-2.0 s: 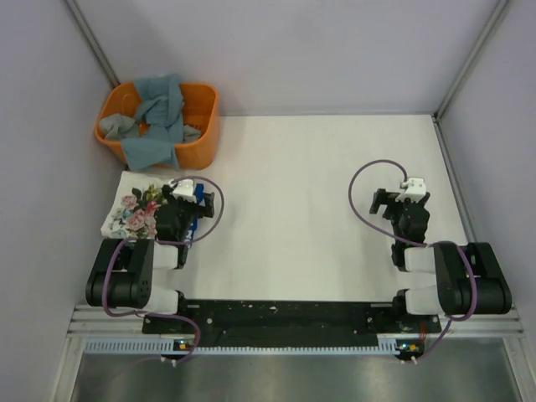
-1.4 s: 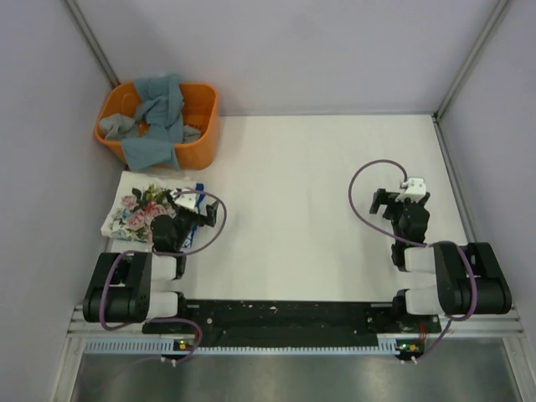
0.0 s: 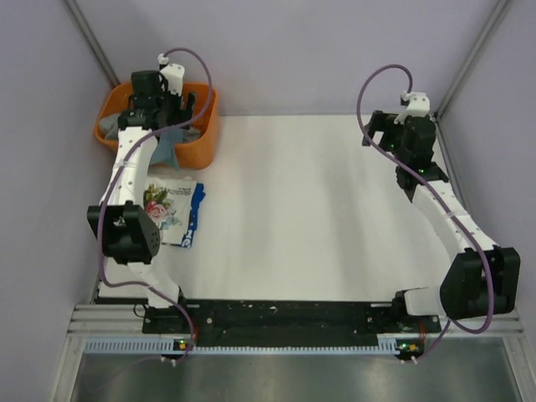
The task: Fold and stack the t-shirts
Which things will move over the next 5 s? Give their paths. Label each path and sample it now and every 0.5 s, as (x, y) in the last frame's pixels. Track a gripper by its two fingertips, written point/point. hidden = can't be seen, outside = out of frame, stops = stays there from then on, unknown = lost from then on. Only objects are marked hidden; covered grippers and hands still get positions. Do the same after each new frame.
blue-grey t-shirt: (157, 124) (157, 124) (157, 124) (157, 122) (166, 115) (224, 129) (303, 209) (300, 207) stops
robot's left gripper: (159, 109)/(188, 118) (154, 108)/(180, 115) (165, 95)/(187, 105) (167, 95)/(167, 95) (140, 35)/(140, 35) (232, 51)/(232, 51) (289, 107)/(289, 107) (262, 101)/(283, 121) (210, 152)/(234, 168) (214, 193)/(231, 210) (275, 234)/(279, 259)
robot's right gripper: (366, 127)/(397, 129) (344, 151)/(373, 148) (337, 156)/(366, 150) (332, 152)/(361, 144) (330, 149)/(359, 140) (329, 146)/(358, 136) (345, 153)/(376, 148) (323, 193)/(348, 185) (281, 218)/(294, 211) (292, 215)/(292, 215) (304, 211)/(305, 210)

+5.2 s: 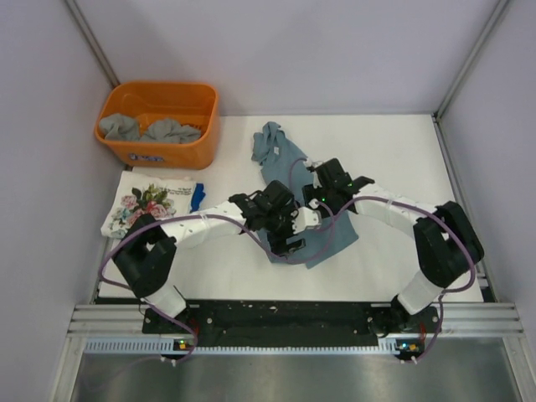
blue-grey t-shirt: (297, 205) (297, 205) (296, 204) (295, 198) (295, 193) (299, 189) (302, 186) (307, 184) (314, 197) (317, 205) (317, 205)
robot's left gripper: (289, 232)/(292, 256) (296, 240)/(295, 266) (275, 256)/(275, 259) (261, 237)/(261, 237) (260, 241)/(260, 241) (252, 221)/(252, 221) (217, 143)/(217, 143) (212, 135)/(212, 136) (236, 157)/(247, 177) (224, 208)/(228, 230) (227, 216)/(228, 220)
robot's right gripper: (307, 217)/(321, 214) (324, 241)/(348, 236) (321, 223)/(343, 216) (291, 259)/(303, 236) (284, 261)/(296, 241) (313, 217)/(314, 217) (402, 128)/(403, 128) (410, 125)/(411, 125) (381, 149)/(382, 149) stops

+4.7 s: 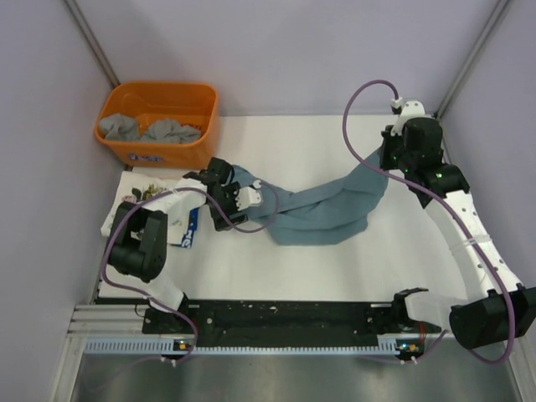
blue-grey t-shirt: (317, 205) (317, 205) (303, 175) (326, 172) (313, 168) (341, 96) (340, 125) (322, 177) (317, 189) (317, 184) (317, 179)
robot's left gripper: (226, 208)/(230, 229) (224, 215)/(224, 215) (189, 124)/(189, 124) (135, 115)/(135, 115) (185, 105)/(185, 105) (194, 38)/(194, 38) (207, 98)/(207, 98) (208, 246)/(208, 246) (213, 233)/(213, 233) (215, 209)/(215, 209) (215, 199)/(215, 199)
robot's right gripper: (381, 150)/(382, 150) (385, 149)/(385, 149) (438, 112)/(439, 112) (534, 110)/outside (426, 69)/(427, 68) (495, 6)/(495, 6) (457, 122)/(457, 122) (411, 212)/(411, 213) (404, 205)/(405, 205) (393, 187)/(394, 187) (396, 172)/(397, 172)

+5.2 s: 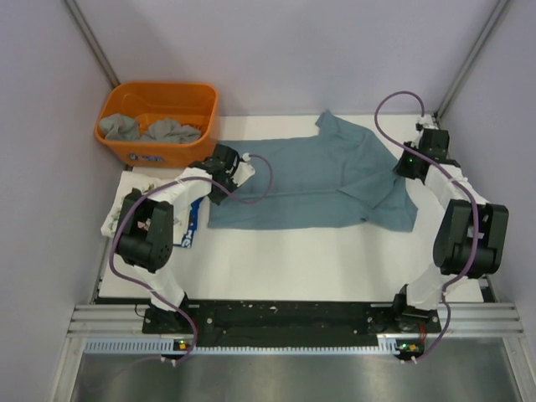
blue-grey t-shirt: (317, 178) (317, 178) (317, 178) (317, 178) (321, 187) (327, 201) (330, 209) stops
robot's left gripper: (215, 198)/(215, 198) (212, 178)/(218, 184) (212, 173)/(221, 188) (213, 219)/(217, 236) (216, 220)/(216, 220) (220, 250)/(220, 250) (215, 231)/(220, 242) (220, 217)/(228, 227) (223, 222)/(226, 225) (225, 226)/(225, 226) (224, 227)/(224, 227)
robot's right gripper: (396, 170)/(396, 170) (387, 162)/(394, 164) (407, 156)/(423, 164) (404, 220)/(416, 230) (427, 234)/(427, 234) (439, 243)/(439, 244) (437, 216)/(451, 231) (387, 221)/(398, 228) (385, 231)/(388, 233) (387, 231)/(393, 234) (387, 233)/(388, 233)

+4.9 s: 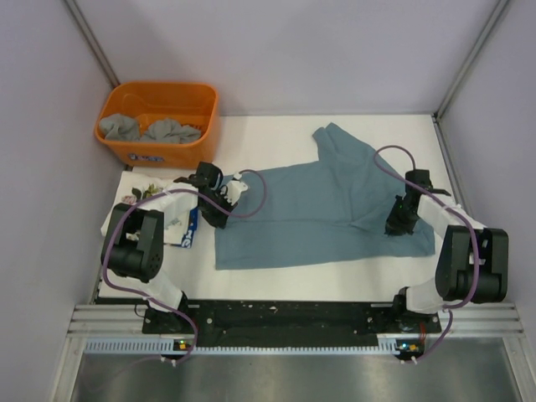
blue-grey t-shirt: (329, 210) (329, 210) (327, 210) (325, 210) (324, 210) (324, 210) (325, 212) (326, 218) (328, 224) stops
robot's left gripper: (224, 227)/(224, 227) (224, 227)/(224, 227) (222, 226)/(222, 226) (220, 225)/(220, 225) (210, 213)/(220, 223) (213, 210)/(222, 220) (217, 259)/(221, 275) (220, 268)/(220, 268) (218, 276)/(217, 287) (211, 188)/(220, 201) (204, 181)/(216, 190)
robot's right gripper: (387, 232)/(388, 233) (376, 217)/(377, 217) (356, 201)/(356, 201) (346, 196)/(349, 197) (351, 160)/(367, 163) (396, 172)/(414, 176) (403, 205)/(409, 207) (416, 213)/(416, 213) (423, 227)/(428, 230) (393, 134)/(413, 138) (353, 142)/(369, 144)

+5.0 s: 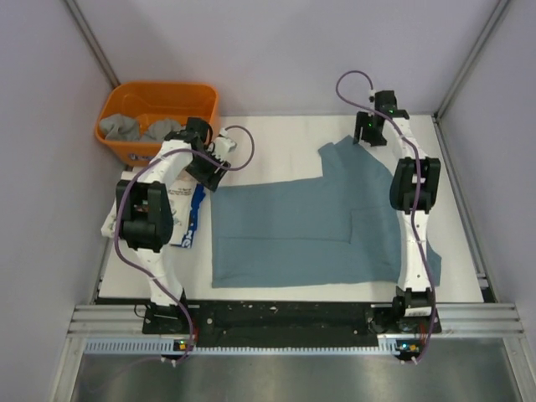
blue-grey t-shirt: (328, 226) (328, 226) (328, 227) (328, 229) (326, 232) (326, 232) (325, 236) (326, 244) stops
robot's left gripper: (204, 181)/(216, 190) (204, 183)/(216, 193) (215, 192)/(216, 193) (212, 193)/(212, 193) (210, 180)/(221, 189) (214, 192)/(219, 195) (215, 197)/(215, 197) (215, 229)/(215, 229) (210, 230)/(215, 239) (216, 223)/(220, 235) (220, 247)/(223, 256)
robot's right gripper: (352, 142)/(369, 144) (350, 150)/(358, 151) (351, 159)/(352, 159) (376, 159)/(376, 159) (379, 168)/(380, 169) (382, 170)/(382, 170) (393, 177)/(393, 177) (411, 223)/(411, 224) (411, 230)/(415, 235) (411, 203)/(421, 211) (359, 210)/(372, 212)

